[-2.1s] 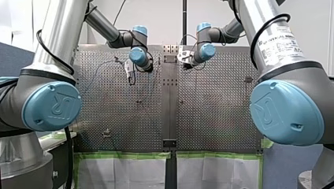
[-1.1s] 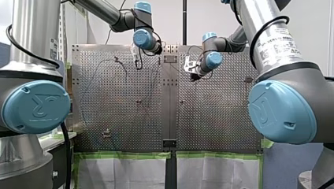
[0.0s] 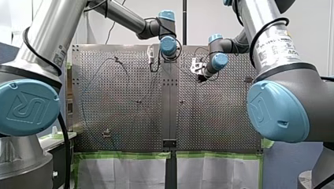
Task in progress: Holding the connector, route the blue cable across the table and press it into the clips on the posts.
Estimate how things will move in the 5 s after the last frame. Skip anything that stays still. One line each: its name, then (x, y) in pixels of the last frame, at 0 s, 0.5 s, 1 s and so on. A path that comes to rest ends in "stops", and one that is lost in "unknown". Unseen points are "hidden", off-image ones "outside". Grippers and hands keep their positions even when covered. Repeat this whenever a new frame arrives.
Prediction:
thin blue cable with connector: (126, 87) (126, 88) (127, 88) (127, 88) (127, 88) (128, 88) (129, 88) (130, 89) (132, 89) (134, 90) (136, 90)
robot's left gripper: (172, 53) (173, 60) (172, 65) (171, 60) (171, 59) (172, 62) (172, 70) (173, 78) (173, 86) (174, 100) (173, 111)
robot's right gripper: (199, 79) (199, 79) (199, 79) (199, 78) (199, 78) (199, 79) (200, 83) (201, 89) (200, 94) (199, 94) (200, 97)

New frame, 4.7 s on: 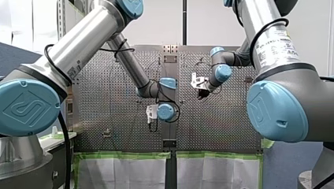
thin blue cable with connector: (135, 90) (138, 90) (140, 91) (142, 91) (143, 92) (144, 92) stops
robot's left gripper: (172, 109) (174, 107) (172, 104) (173, 101) (171, 104) (174, 103) (176, 100) (181, 97) (194, 90) (199, 97) (199, 101)
robot's right gripper: (199, 95) (200, 99) (205, 100) (210, 99) (214, 97) (215, 97) (215, 97) (217, 95) (219, 88) (218, 85) (216, 86)

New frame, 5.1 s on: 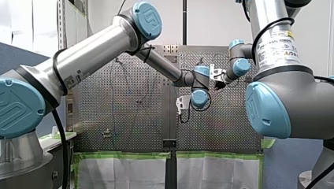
robot's left gripper: (200, 102) (197, 98) (192, 97) (195, 97) (196, 97) (195, 88) (199, 71) (200, 64) (195, 63) (193, 64) (192, 65)
robot's right gripper: (216, 86) (216, 86) (217, 86) (217, 85) (216, 85) (216, 73) (215, 61) (213, 58) (212, 57) (215, 58) (217, 58)

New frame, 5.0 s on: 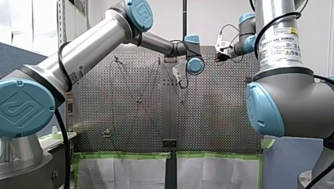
robot's left gripper: (192, 65) (196, 67) (197, 66) (199, 56) (191, 51) (188, 41) (183, 32) (181, 38) (180, 46) (177, 54) (167, 70)

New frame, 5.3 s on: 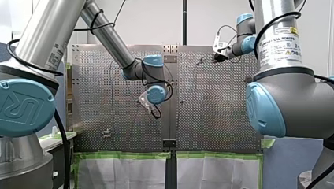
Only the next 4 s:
robot's left gripper: (165, 85) (160, 99) (154, 109) (149, 120) (146, 124) stops

